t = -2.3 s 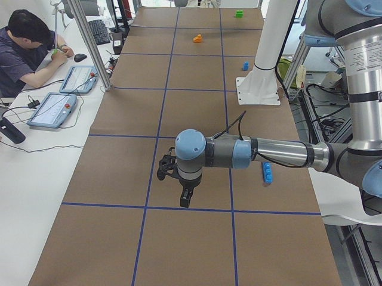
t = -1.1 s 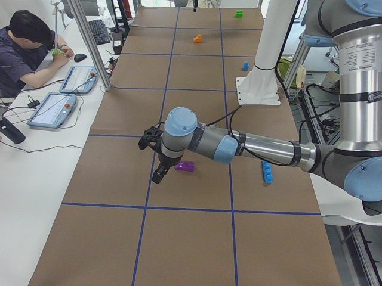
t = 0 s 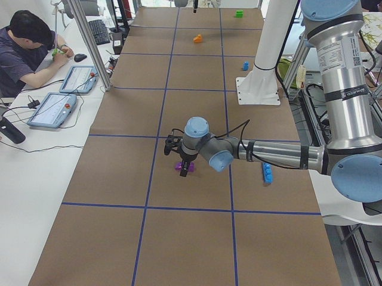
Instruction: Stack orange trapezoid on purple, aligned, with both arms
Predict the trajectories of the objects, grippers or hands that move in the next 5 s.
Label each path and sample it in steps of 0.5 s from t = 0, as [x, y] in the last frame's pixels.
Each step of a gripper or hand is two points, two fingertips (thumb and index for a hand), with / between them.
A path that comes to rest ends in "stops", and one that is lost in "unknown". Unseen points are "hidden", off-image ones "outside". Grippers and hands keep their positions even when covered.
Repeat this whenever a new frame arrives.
purple trapezoid block: [185, 166] [185, 166] [185, 167] [185, 167] [185, 164] [188, 139] [191, 113] [193, 95] [193, 88] stops
robot's left gripper: [182, 174]/[186, 158] [183, 172]/[188, 157] [181, 172]/[186, 160] [183, 171]/[186, 163] [183, 170]/[185, 164] [183, 154]/[185, 149] [186, 120]/[187, 115] [194, 95]/[195, 91] [193, 89]/[193, 86] stops

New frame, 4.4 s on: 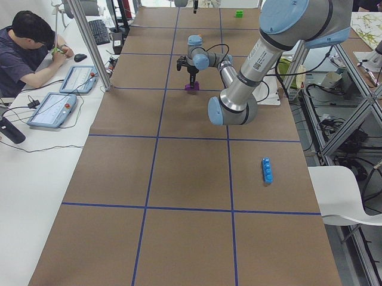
robot's left gripper: [192, 89]/[193, 86] [193, 89]/[194, 86] [194, 90]/[194, 86] [194, 90]/[195, 86] [194, 89]/[195, 86] [193, 90]/[194, 82] [189, 89]/[192, 80] [177, 111]/[184, 102] [164, 133]/[175, 122] [163, 137]/[175, 125] [163, 136]/[175, 125]
robot's right gripper: [194, 15]/[194, 10] [194, 15]/[194, 10] [194, 15]/[194, 10] [194, 15]/[194, 10] [194, 15]/[194, 10] [194, 15]/[194, 10] [194, 16]/[193, 11] [198, 17]/[195, 14] [198, 26]/[196, 22] [195, 40]/[195, 34] [196, 42]/[196, 37]

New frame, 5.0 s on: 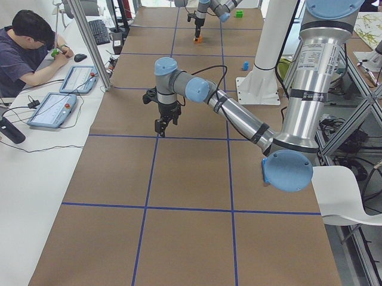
orange trapezoid block: [198, 39] [198, 39] [198, 39] [195, 43] [191, 48] [190, 55] [195, 67] [197, 79] stops
robot's left gripper: [163, 136]/[175, 125] [163, 136]/[175, 125] [163, 136]/[175, 125] [164, 142]/[176, 131] [161, 168]/[171, 153] [165, 186]/[175, 168] [168, 190]/[178, 171] stops
robot's right gripper: [196, 42]/[196, 37] [198, 41]/[197, 38] [198, 42]/[198, 40] [196, 42]/[196, 40] [189, 46]/[189, 44] [191, 58]/[191, 56] [195, 73]/[195, 70] [198, 82]/[198, 79] stops

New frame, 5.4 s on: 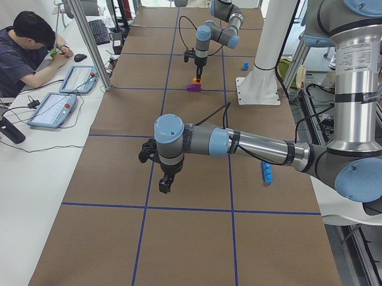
robot's left gripper: [168, 190]/[178, 171] [168, 190]/[178, 171] [168, 190]/[178, 171] [168, 190]/[178, 171] [168, 191]/[178, 172] [168, 191]/[178, 172] [168, 191]/[178, 172] [168, 191]/[178, 172] [168, 191]/[178, 172] [171, 196]/[180, 177] [173, 201]/[182, 181]
robot's right gripper: [197, 83]/[198, 80] [197, 83]/[198, 80] [197, 83]/[198, 80] [197, 84]/[197, 80] [196, 84]/[197, 81] [196, 85]/[196, 82] [196, 86]/[196, 82] [196, 86]/[196, 82] [196, 86]/[196, 78] [189, 74]/[190, 67] [180, 48]/[179, 42]

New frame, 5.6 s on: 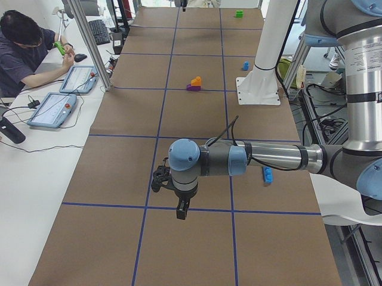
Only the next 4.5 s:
hand on the left: [64, 54]/[67, 51] [64, 54]/[67, 50] [64, 54]/[67, 50] [64, 54]/[67, 50] [64, 54]/[67, 50] [64, 54]/[67, 50] [64, 53]/[66, 48] [61, 52]/[65, 47] [60, 50]/[64, 48] [59, 48]/[64, 50]
robot's right gripper: [184, 12]/[182, 7] [197, 7]/[195, 1] stops

